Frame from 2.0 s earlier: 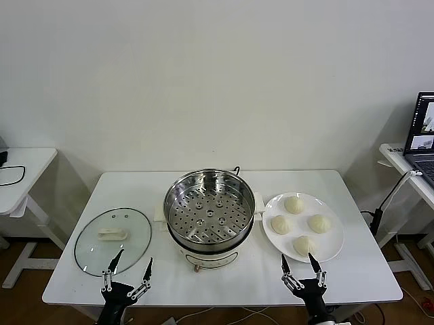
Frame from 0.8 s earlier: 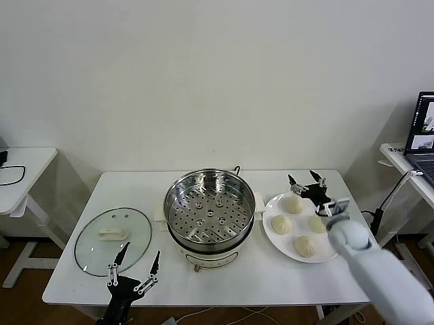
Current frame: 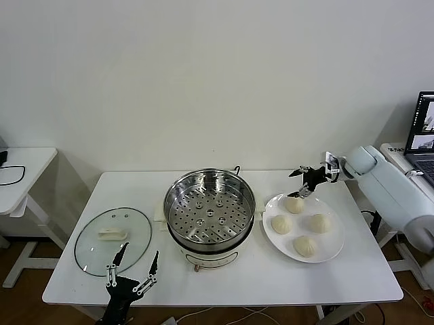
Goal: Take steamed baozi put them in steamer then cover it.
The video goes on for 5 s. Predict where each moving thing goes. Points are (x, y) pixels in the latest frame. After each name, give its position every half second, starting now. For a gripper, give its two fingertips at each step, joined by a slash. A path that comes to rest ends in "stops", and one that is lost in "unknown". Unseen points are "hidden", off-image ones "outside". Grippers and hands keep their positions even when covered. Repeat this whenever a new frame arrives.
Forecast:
white baozi: (294, 204) (294, 204) (294, 204) (292, 203) (286, 190) (255, 168) (226, 180) (214, 191) (210, 194) stops
robot's right gripper: (296, 181)/(297, 201) (299, 190)/(304, 210) (295, 195)/(301, 214) (296, 195)/(300, 211) (282, 173)/(291, 188) (237, 163)/(255, 173) (213, 183)/(233, 187) (204, 190)/(223, 193) (201, 191)/(225, 194) (219, 173)/(243, 185) (273, 181)/(287, 201)

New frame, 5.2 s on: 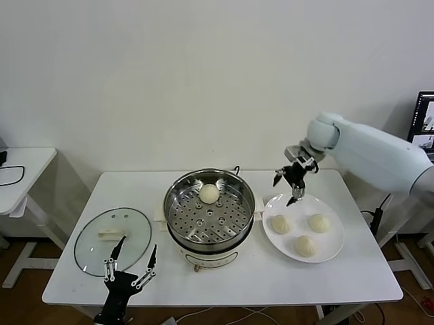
white baozi: (281, 224) (281, 224) (281, 224) (280, 217) (270, 195) (238, 186) (205, 203) (195, 211) (191, 214) stops
robot's right gripper: (280, 192)/(292, 212) (282, 208)/(290, 229) (280, 215)/(288, 234) (282, 212)/(288, 227) (267, 175)/(276, 191) (226, 184)/(236, 200) (200, 200)/(208, 216) (189, 205)/(197, 221) (190, 199)/(202, 221) (245, 177)/(259, 199) (297, 203)/(312, 225)

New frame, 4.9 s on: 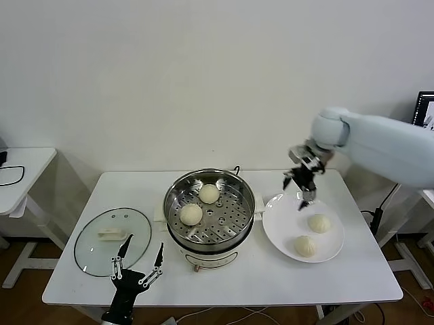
white baozi: (305, 246) (305, 246) (305, 246) (304, 243) (291, 220) (258, 195) (228, 207) (220, 224) (219, 231) stops
robot's right gripper: (293, 196)/(307, 217) (304, 225)/(318, 246) (303, 234)/(317, 255) (303, 236)/(314, 253) (289, 206)/(302, 221) (243, 182)/(261, 191) (218, 207)/(238, 208) (211, 227)/(231, 223) (207, 233)/(234, 227) (209, 203)/(237, 202) (275, 165)/(293, 185)

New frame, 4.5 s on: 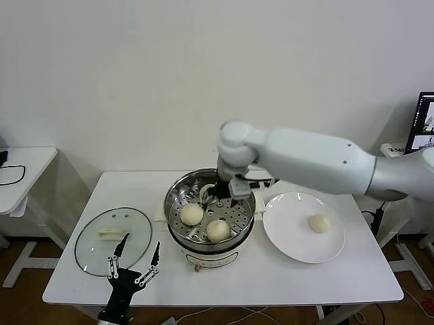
white baozi: (319, 223) (319, 223) (319, 223) (319, 223) (318, 223) (319, 220) (305, 196) (267, 179) (240, 189) (232, 202) (233, 206)
robot's right gripper: (209, 203)/(237, 202) (275, 165)/(293, 185) (318, 185)/(328, 206) (321, 205)/(329, 226) (318, 212)/(326, 232) (319, 214)/(325, 229) (305, 182)/(313, 197) (261, 173)/(270, 189) (233, 187)/(243, 202) (231, 197)/(240, 211) (231, 197)/(243, 215)

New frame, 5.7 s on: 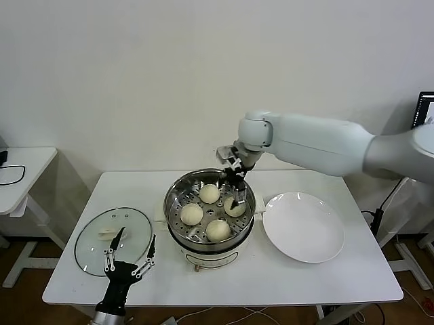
glass lid with white handle: (113, 242) (113, 242) (113, 242) (113, 242) (113, 242) (113, 242) (113, 242) (112, 242) (107, 238) (104, 206) (143, 186)
robot's left gripper: (122, 227)/(155, 235) (114, 217)/(146, 225) (108, 209)/(137, 219) (106, 224)/(123, 238) (103, 226)/(113, 240) (104, 220)/(111, 233) (107, 214)/(113, 228) (111, 217)/(114, 224) (109, 219)/(110, 221) (93, 184)/(94, 186) (137, 152)/(139, 154)
robot's right gripper: (220, 186)/(232, 208) (209, 123)/(201, 150) (275, 115)/(249, 128) (321, 160)/(294, 162) (328, 190)/(301, 190) (328, 200)/(301, 200) stops

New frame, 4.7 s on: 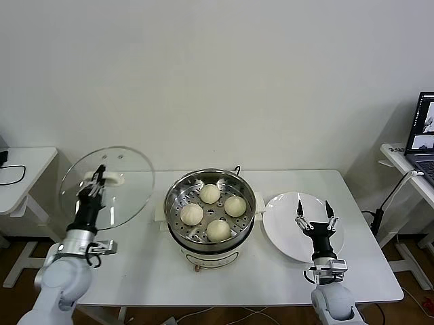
glass lid with white handle: (107, 188) (167, 184) (205, 196) (212, 200) (212, 202) (211, 204) stops
robot's left gripper: (101, 164)/(103, 167) (162, 155)/(164, 158) (202, 167)/(203, 169) (213, 172)/(213, 175) (214, 174)/(214, 177) (213, 177)/(213, 180) (214, 178)/(214, 181) (212, 179)/(212, 182) (212, 177)/(212, 184) (209, 174)/(211, 193) (178, 176)/(192, 197)

